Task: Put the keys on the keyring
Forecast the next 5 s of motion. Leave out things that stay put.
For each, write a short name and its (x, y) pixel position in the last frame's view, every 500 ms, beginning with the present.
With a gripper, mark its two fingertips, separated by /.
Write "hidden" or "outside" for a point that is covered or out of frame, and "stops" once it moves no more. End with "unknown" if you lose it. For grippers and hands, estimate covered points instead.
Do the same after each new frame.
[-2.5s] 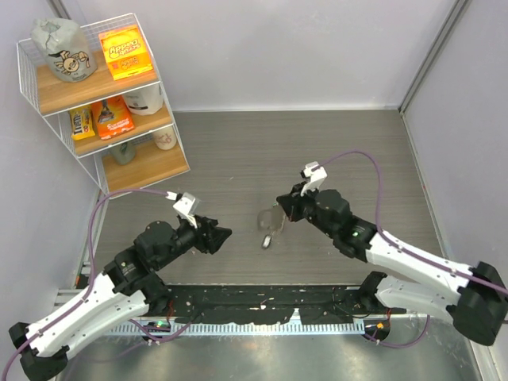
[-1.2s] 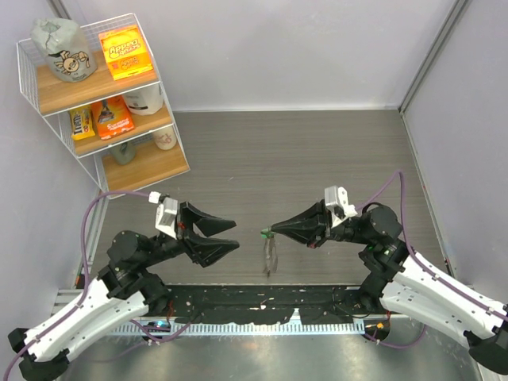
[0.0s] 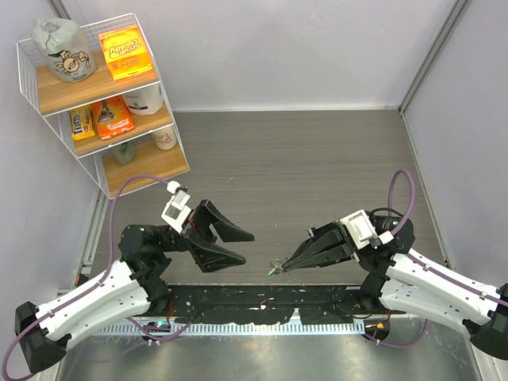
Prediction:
metal keyring plate with rings: (277, 266) (269, 274) (267, 261) (267, 259) (267, 255) (267, 249) (270, 245) (268, 248) (268, 247) (266, 253) (262, 264)
key with green tag: (273, 271) (265, 258) (260, 242) (264, 235) (267, 229) (267, 233) (267, 233) (265, 237) (263, 243) (261, 248) (257, 257)
key with black tag: hidden (260, 289) (260, 274) (260, 282) (264, 278) (257, 256) (271, 244) (264, 263) (267, 252) (267, 264) (260, 281)
robot's left gripper: (254, 237)/(246, 257) (257, 240)/(247, 259) (258, 231)/(249, 252) (260, 214)/(257, 235) (268, 215)/(267, 228) (268, 218)/(268, 225) (269, 219)/(269, 225) (269, 224)/(269, 224) (267, 227)/(267, 227) (265, 237)/(265, 237) (264, 249)/(264, 249)
robot's right gripper: (285, 267)/(284, 267) (275, 257)/(275, 257) (274, 237)/(274, 236) (274, 223)/(274, 222) (272, 224)/(272, 224) (273, 223)/(273, 222) (273, 223)/(273, 222) (272, 222)/(272, 221) (276, 229)/(277, 221) (284, 237)/(285, 221) (271, 264)/(270, 252)

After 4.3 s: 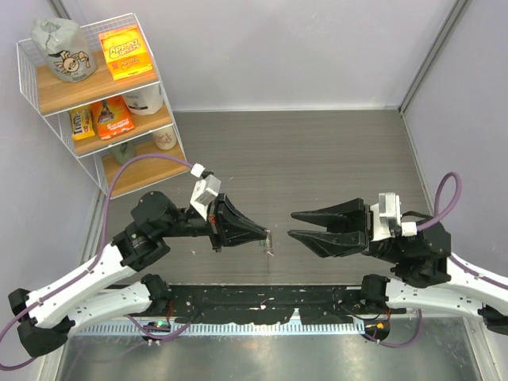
metal keyring plate with rings: (268, 248) (261, 264) (263, 265) (263, 265) (261, 266) (259, 268) (263, 263) (266, 255) (269, 250) stops
key with green tag: (263, 244) (256, 255) (258, 260) (256, 262) (255, 263) (255, 264) (257, 258) (261, 249) (265, 243) (266, 242) hidden
key with black tag: (271, 253) (259, 283) (261, 277) (267, 272) (263, 276) (259, 279) (262, 273) (268, 265) (273, 260) (275, 260) (279, 262)
robot's left gripper: (266, 233)/(266, 233) (263, 245)/(263, 245) (262, 252)/(262, 252) (262, 254)/(262, 254) (262, 255)/(262, 255) (260, 256)/(260, 256) (255, 232)/(256, 244) (259, 230)/(260, 242) (263, 234)/(263, 240) stops
robot's right gripper: (287, 231)/(289, 214) (274, 258)/(273, 246) (272, 265)/(271, 254) (267, 261)/(266, 253) (264, 258)/(264, 252) (263, 256)/(263, 255) (269, 254)/(269, 253) (272, 243)/(272, 242) (271, 237)/(271, 237) (271, 234)/(271, 234) (265, 232)/(265, 231)

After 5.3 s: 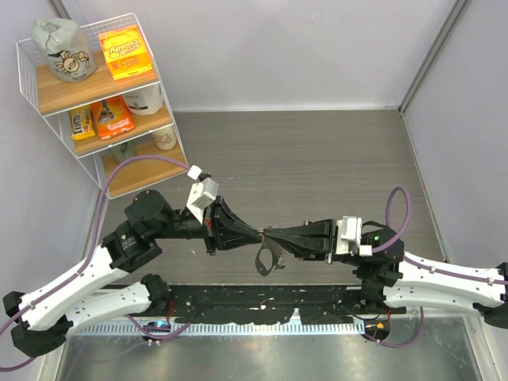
metal keyring plate with rings: (269, 253) (266, 253) (264, 252) (262, 251) (260, 252) (260, 258) (259, 263) (259, 266) (259, 265) (259, 264) (261, 258)
key with green tag: hidden hidden hidden hidden (256, 247) (257, 252) (257, 257) (257, 259) (257, 259) (257, 258) (258, 250)
key with black tag: (279, 266) (274, 267) (266, 267) (259, 267) (254, 269) (253, 275) (252, 280) (251, 282) (251, 281) (250, 280) (259, 272)
robot's left gripper: (262, 237)/(262, 238) (259, 237)/(259, 238) (260, 235)/(260, 237) (260, 236)/(260, 236) (259, 240)/(259, 240) (258, 249)/(258, 249) (259, 253)/(259, 253) (259, 253)/(259, 253) (258, 254)/(258, 254) (256, 246)/(257, 252) (248, 233)/(249, 246)
robot's right gripper: (263, 230)/(263, 229) (263, 230)/(263, 230) (261, 232)/(261, 232) (263, 236)/(263, 232) (277, 244)/(277, 232) (273, 257)/(273, 246) (267, 255)/(267, 246) (263, 256)/(262, 247) (260, 253)/(260, 252) (262, 253)/(262, 252) (267, 245)/(267, 245)

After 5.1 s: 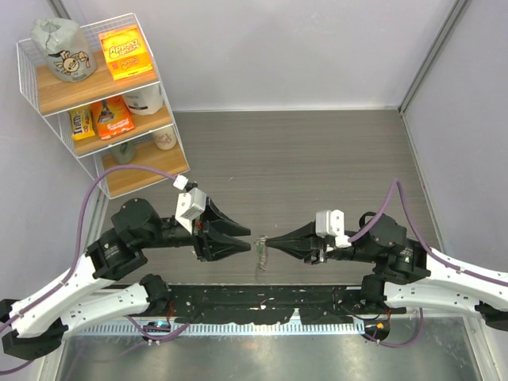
key with green tag: (258, 248) (259, 245) (258, 245) (256, 246) (256, 247) (256, 249) (256, 252) (255, 256) (255, 259) stops
robot's left gripper: (252, 233)/(253, 245) (256, 231)/(257, 242) (255, 230)/(256, 240) (257, 231)/(257, 237) (258, 235)/(258, 235) (257, 238)/(257, 238) (258, 243)/(258, 243) (258, 249)/(258, 249) (257, 252)/(257, 252) stops
robot's right gripper: (266, 242)/(266, 241) (266, 235)/(266, 235) (264, 235)/(264, 235) (262, 235)/(262, 235) (262, 235)/(262, 235) (266, 243)/(267, 232) (269, 245)/(270, 232) (267, 253)/(267, 241) (261, 252)/(260, 243) (259, 252)/(259, 246) (258, 250)/(258, 250)

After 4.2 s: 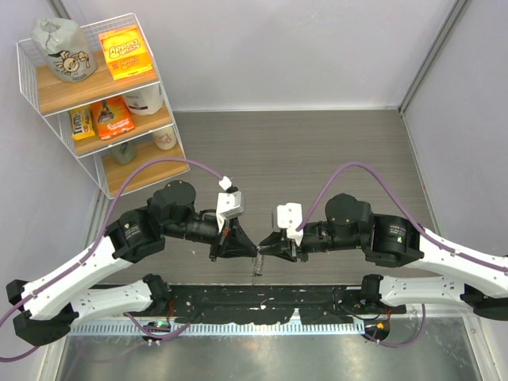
metal keyring plate with rings: (258, 264) (260, 265) (262, 265) (269, 260) (276, 248) (272, 248) (277, 248) (277, 247) (273, 246) (273, 243) (272, 237)
key with green tag: (255, 260) (257, 259) (260, 259) (264, 251) (272, 242) (271, 239) (271, 238) (272, 237) (274, 236) (268, 227) (269, 224)
key with black tag: (257, 275) (260, 276) (263, 278) (277, 275) (279, 269) (270, 265) (282, 262) (280, 262) (265, 258) (284, 261) (282, 260)
robot's left gripper: (257, 253)/(257, 253) (257, 253)/(257, 253) (258, 249)/(258, 253) (249, 228)/(251, 239) (260, 227)/(261, 238) (264, 224)/(263, 239) (268, 230)/(268, 234) (269, 232)/(269, 232) (270, 232)/(270, 232) (270, 232)/(270, 232) (235, 205)/(242, 240)
robot's right gripper: (260, 252)/(260, 245) (258, 251)/(258, 249) (261, 251)/(261, 250) (268, 247)/(268, 247) (277, 234)/(277, 234) (274, 230)/(274, 230) (275, 229)/(275, 228) (275, 228)/(275, 227) (275, 227)/(275, 227) (272, 222)/(272, 222) (275, 214)/(276, 213)

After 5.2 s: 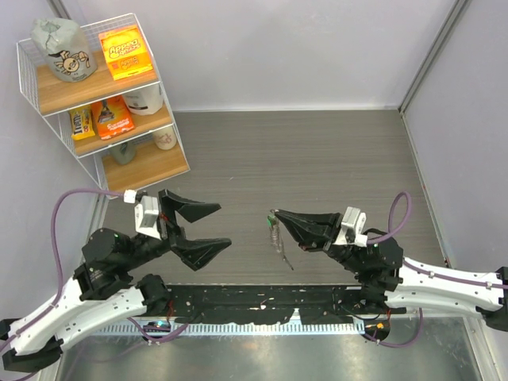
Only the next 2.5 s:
key with green tag: (271, 221) hidden hidden hidden (256, 206) (256, 206)
key with black tag: (288, 264) hidden hidden (294, 234) stops
robot's left gripper: (222, 206)/(232, 238) (225, 220)/(237, 244) (214, 221)/(227, 243) (212, 223)/(226, 245) (205, 211)/(225, 230) (207, 208)/(229, 226)
robot's right gripper: (277, 211)/(277, 211) (280, 206)/(280, 206) (263, 199)/(264, 198) (245, 202)/(266, 190) (263, 186)/(289, 174) (289, 180)/(318, 171)

